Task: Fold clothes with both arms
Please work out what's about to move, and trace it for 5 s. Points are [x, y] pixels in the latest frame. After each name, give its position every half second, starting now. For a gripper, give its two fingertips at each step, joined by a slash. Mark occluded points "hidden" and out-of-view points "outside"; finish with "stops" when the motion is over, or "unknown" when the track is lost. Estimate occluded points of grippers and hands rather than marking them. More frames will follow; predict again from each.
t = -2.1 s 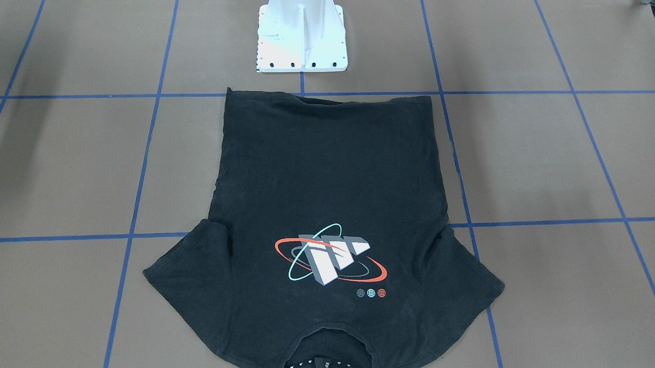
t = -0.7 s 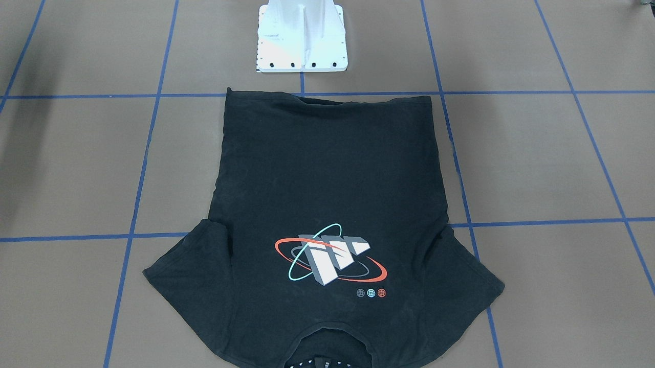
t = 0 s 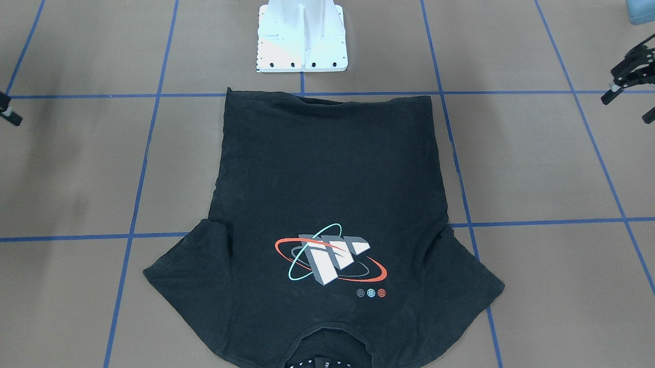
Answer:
robot's left gripper: [642, 122]/[603, 104] [586, 128]/[551, 111] [542, 124]/[511, 108] [534, 126]/[503, 111] stops
robot's right gripper: [19, 124]/outside [80, 109]/[47, 113] [128, 107]/[96, 108] [145, 130]/[113, 131] [147, 183]/[111, 185] [157, 239]/[118, 241] [164, 272]/[131, 274] [158, 275]/[132, 276] [160, 275]/[140, 276] [155, 275]/[150, 275] [168, 276]/[168, 276]

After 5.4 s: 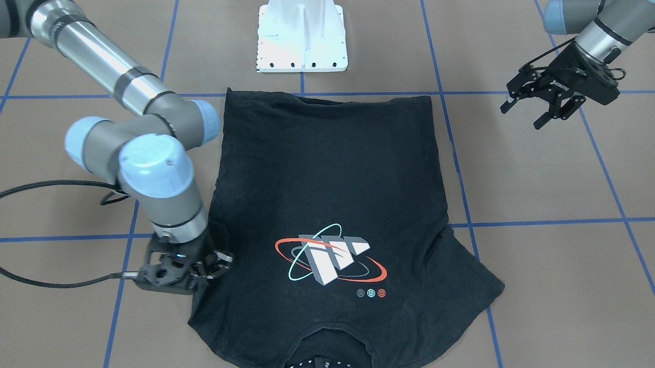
robot's left gripper: [533, 128]/[502, 113] [533, 128]/[502, 113] [532, 130]/[501, 115] [525, 165]/[493, 152] [528, 223]/[493, 215] [545, 288]/[506, 283] [540, 306]/[501, 302] [523, 299]/[490, 294] [516, 298]/[496, 295] [517, 295]/[499, 292] [510, 292]/[494, 290]
robot's right gripper: [209, 280]/[208, 280] [260, 277]/[260, 277] [282, 270]/[273, 269] [308, 253]/[267, 249] [256, 220]/[215, 218] [194, 183]/[151, 184] [175, 171]/[132, 172] stops

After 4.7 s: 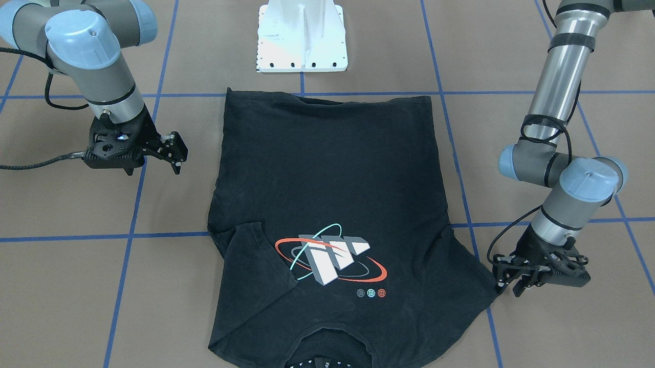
robot's left gripper: [514, 294]/[498, 292] [509, 292]/[493, 290] [507, 291]/[494, 289] [508, 288]/[496, 286] [500, 285]/[492, 284] [489, 283]/[489, 283] [488, 283]/[487, 283] [446, 282]/[445, 282] [375, 269]/[375, 269] [369, 269]/[360, 269] [387, 246]/[353, 244]

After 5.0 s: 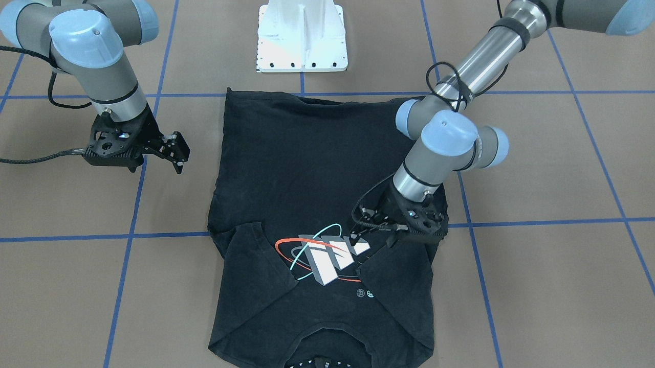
robot's left gripper: [386, 247]/[352, 245] [422, 188]/[389, 183] [432, 135]/[403, 127] [436, 111]/[410, 103] [430, 101]/[406, 95] [427, 100]/[410, 96] [429, 97]/[417, 94] [429, 95]/[421, 93] [429, 96]/[419, 94] [428, 97]/[419, 95] [423, 97]/[423, 97]
robot's right gripper: [179, 171]/[137, 170] [194, 140]/[154, 138] [216, 101]/[181, 99] [228, 75]/[195, 73] stops

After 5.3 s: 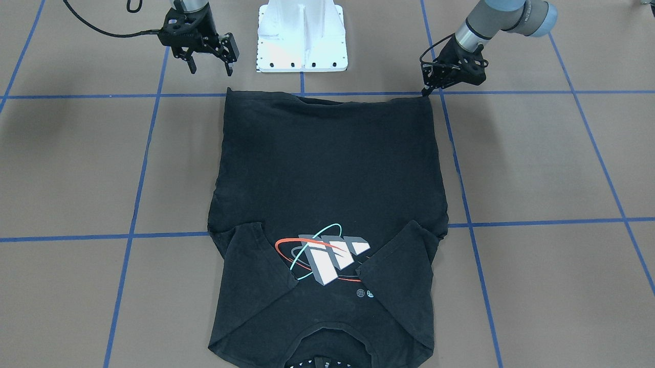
robot's left gripper: [423, 96]/[423, 96] [422, 96]/[422, 96] [422, 95]/[422, 95] [422, 95]/[422, 95] [422, 95]/[422, 95] [422, 95]/[422, 95] [421, 95]/[421, 95] [422, 95]/[422, 95] [422, 95]/[422, 95] [421, 95]/[421, 95] [414, 83]/[414, 83]
robot's right gripper: [229, 75]/[196, 73] [235, 80]/[203, 77] [239, 87]/[210, 85] [234, 90]/[219, 89] [232, 91]/[219, 90] [232, 91]/[220, 90] [232, 91]/[221, 90] [234, 91]/[226, 91] [235, 94]/[228, 93] [232, 94]/[229, 94] [230, 88]/[229, 88]

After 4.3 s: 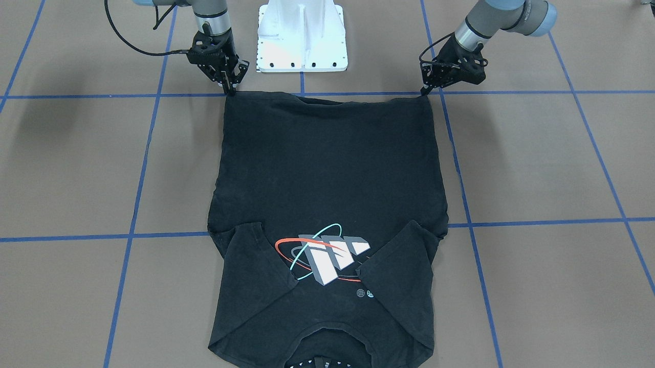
black printed T-shirt: [326, 231] [326, 230] [324, 210] [321, 178] [318, 151] [318, 165] [318, 179] [318, 193] [318, 198] [318, 203] [318, 205]
robot's left gripper: [422, 95]/[422, 95] [418, 92]/[418, 92] [410, 62]/[410, 62] [416, 9]/[416, 9] [415, 5]/[415, 5] [427, 45]/[427, 45] [434, 79]/[434, 79] [440, 134]/[440, 134] [443, 184]/[443, 184] [443, 221]/[443, 221] [441, 248]/[441, 248]
robot's right gripper: [234, 94]/[228, 94] [231, 92]/[231, 92] [225, 69]/[224, 69] [219, 19]/[218, 19] [209, 28]/[208, 28] [193, 59]/[192, 59] [194, 87]/[193, 86] [190, 117]/[189, 117] [194, 163]/[193, 162] [194, 198]/[193, 198] [200, 231]/[199, 231]

